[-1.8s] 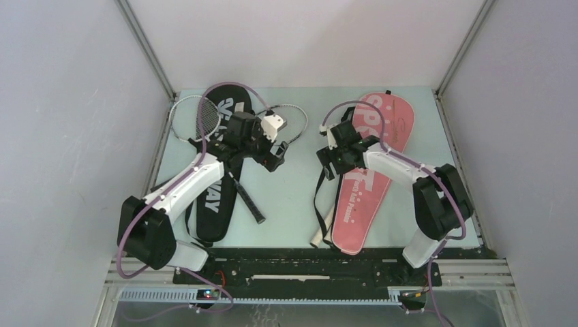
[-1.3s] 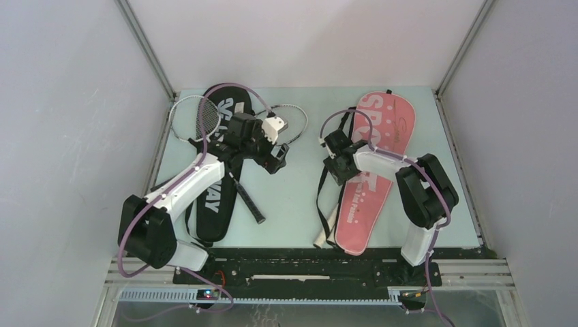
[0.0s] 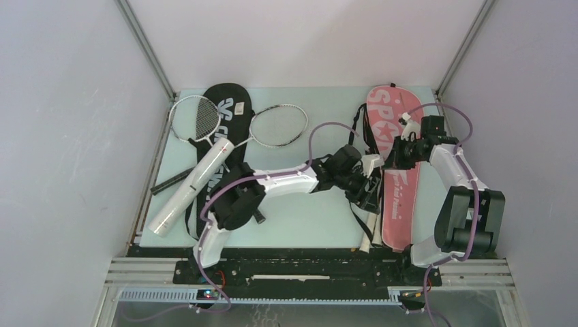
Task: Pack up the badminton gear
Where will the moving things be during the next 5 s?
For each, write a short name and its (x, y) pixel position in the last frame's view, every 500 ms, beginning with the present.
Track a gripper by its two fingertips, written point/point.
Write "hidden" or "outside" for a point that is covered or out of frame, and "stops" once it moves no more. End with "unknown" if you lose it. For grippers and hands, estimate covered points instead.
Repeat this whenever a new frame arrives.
pink racket bag: (393, 161) (393, 161) (393, 161) (393, 161) (393, 161) (394, 161) (400, 164) stops
pink racket with white grip: (383, 166) (383, 167) (383, 168) (383, 169) (383, 168) (382, 167) (386, 163) (393, 164) stops
pink racket with white grip: (387, 163) (387, 163) (387, 163) (387, 163) (387, 163) (388, 163) (392, 163) (398, 164) (399, 165) hidden hidden
robot's left gripper: (369, 205)/(379, 212) (370, 211)/(379, 217) (363, 215)/(373, 221) (365, 217)/(378, 226) (366, 217)/(375, 223) (367, 213)/(373, 218) (370, 205)/(376, 209) (381, 205)/(387, 207) (372, 193)/(386, 198) (374, 180)/(386, 184) (373, 179)/(385, 181)

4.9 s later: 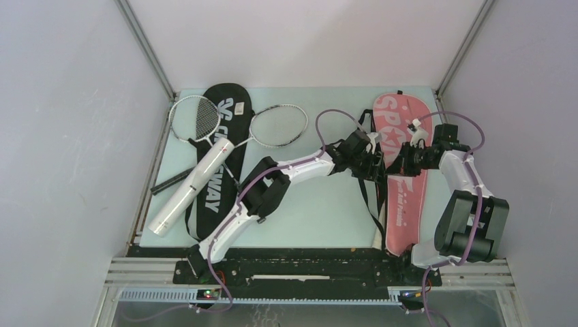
pink racket bag: (402, 166) (402, 166) (401, 166) (387, 168) (381, 168) (381, 168) (381, 168) (379, 167) (376, 166) (373, 164) (367, 166)
pink racket with white grip: (393, 168) (393, 168) (392, 168) (368, 165) (359, 164) (359, 164) (359, 164) (357, 165) (355, 165) (353, 165) (349, 169)
robot's left gripper: (372, 179)/(384, 182) (378, 179)/(388, 180) (380, 179)/(380, 179) (346, 158)/(346, 158) (328, 144)/(330, 145) (336, 163)/(352, 168) (349, 153)/(362, 153) (358, 152)/(364, 151) (363, 151)/(363, 151) (350, 149)/(350, 149) (338, 155)/(338, 155)
robot's right gripper: (385, 172)/(385, 172) (385, 171)/(385, 171) (385, 171)/(385, 171) (380, 168)/(380, 168) (371, 171)/(371, 171) (371, 171)/(371, 171) (372, 172)/(372, 172) (372, 172)/(372, 172) (373, 172)/(373, 172) (372, 163)/(372, 163) (344, 165)/(357, 159)

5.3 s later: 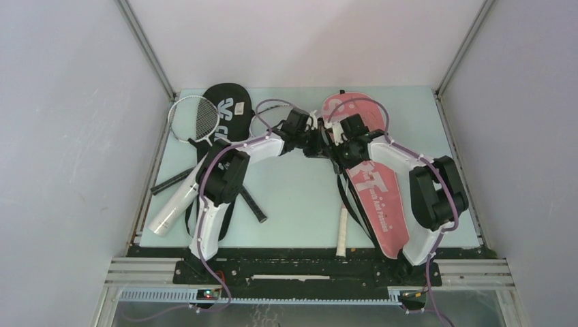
pink racket bag: (366, 167) (364, 167) (363, 166) (362, 165) (355, 163) (345, 162) (341, 161) (340, 161) (336, 159) (333, 162) (330, 164)
pink racket with white grip: (348, 171) (347, 170) (346, 169) (345, 169) (342, 169) (334, 168) (334, 168) (334, 168) (328, 165) stops
pink racket with white grip: hidden hidden hidden hidden hidden (346, 165) (343, 165) (343, 165) (331, 163) (328, 165) (326, 166)
robot's left gripper: (331, 156)/(331, 156) (313, 155)/(313, 155) (305, 150)/(311, 149) (278, 140)/(296, 142) (278, 131)/(297, 137) (294, 156)/(311, 158) (309, 158)/(326, 157) (326, 155)/(326, 155) (316, 141)/(316, 141) stops
robot's right gripper: (336, 171)/(348, 164) (341, 172)/(350, 165) (345, 167)/(347, 165) (346, 162)/(346, 162) (342, 154)/(342, 154) (343, 144)/(343, 144) (345, 140)/(345, 140) (346, 141)/(346, 141) (352, 140)/(352, 140) (351, 147)/(353, 147) (355, 176)/(364, 169)

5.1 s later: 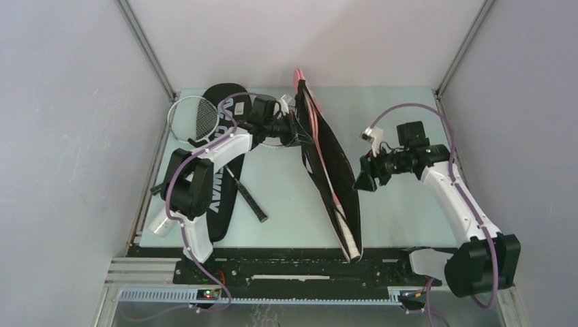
pink racket bag: (329, 164) (327, 163) (326, 162) (327, 161) (329, 164) (325, 163) (317, 161) (316, 161) stops
pink racket with white grip: (324, 167) (324, 166) (324, 165) (325, 165) (326, 167) (323, 167) (314, 166) (313, 166) (312, 166) (309, 164) (308, 162)
pink racket with white grip: (326, 166) (325, 165) (326, 164) (327, 163) (328, 165) (325, 165) (317, 164) (316, 164) (315, 164) (311, 163) (311, 161)
robot's left gripper: (313, 141)/(313, 141) (313, 140)/(313, 140) (312, 139)/(312, 139) (309, 136)/(309, 136) (312, 137)/(312, 137) (307, 141)/(307, 141) (297, 140)/(297, 140) stops
robot's right gripper: (353, 186)/(360, 178) (338, 216)/(342, 203) (343, 212)/(343, 212) (349, 202)/(349, 202) (352, 203)/(352, 203) (352, 205)/(352, 205) (353, 222)/(354, 216) (346, 236)/(349, 217) (340, 243)/(341, 226) (342, 234)/(342, 234) (341, 230)/(341, 225)

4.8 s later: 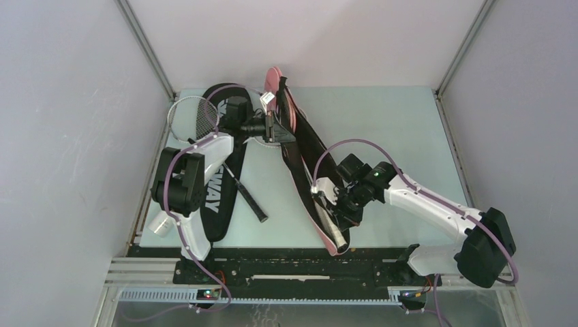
robot's left gripper: (296, 139)/(296, 139) (299, 131)/(299, 131) (300, 129)/(300, 129) (298, 132)/(298, 132) (298, 137)/(298, 137) (297, 137)/(297, 137) (297, 138)/(297, 138) (299, 142)/(299, 142) (300, 138)/(300, 138) (299, 126)/(299, 126) (297, 130)/(297, 130)
robot's right gripper: (340, 228)/(340, 228) (341, 237)/(341, 219) (345, 246)/(344, 227) (341, 237)/(342, 221) (340, 236)/(342, 213) (339, 236)/(342, 216) (341, 237)/(342, 212) (340, 246)/(337, 219) (337, 252)/(332, 224) (330, 237)/(330, 210) (318, 197)/(325, 180)

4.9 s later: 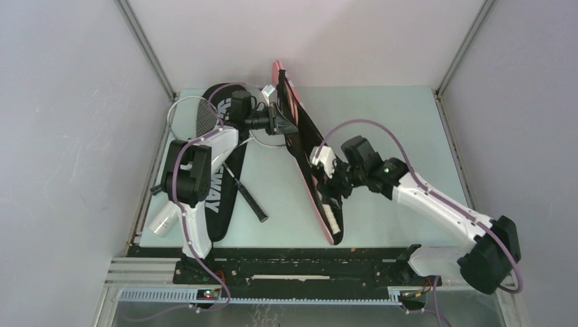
pink racket bag: (311, 154) (311, 154) (311, 154) (312, 154) (314, 156) (314, 157) (309, 158) (305, 159) (300, 157) (289, 150) (287, 152)
pink racket with white grip: (305, 154) (305, 154) (305, 154) (305, 154) (306, 155) (307, 156) (304, 157) (301, 158) (296, 161) (284, 168) (284, 169)
pink racket with white grip: (307, 154) (307, 154) (307, 154) (307, 154) (308, 155) (308, 156) (306, 157) (303, 158) (301, 159) (297, 163) (296, 168)
robot's left gripper: (298, 130)/(298, 130) (297, 130)/(297, 130) (297, 131)/(297, 131) (297, 131)/(297, 131) (295, 131)/(295, 131) (295, 133)/(295, 133) (284, 126)/(288, 126) (278, 125)/(288, 128) (269, 127)/(281, 137) (290, 153)/(294, 172) (297, 185)/(295, 206)
robot's right gripper: (322, 201)/(329, 182) (320, 198)/(325, 187) (323, 199)/(326, 193) (327, 194)/(327, 194) (333, 193)/(333, 193) (337, 194)/(337, 194) (330, 213)/(330, 213) (332, 202)/(332, 202) (335, 198)/(335, 198) (336, 187)/(336, 187) (339, 195)/(339, 195)

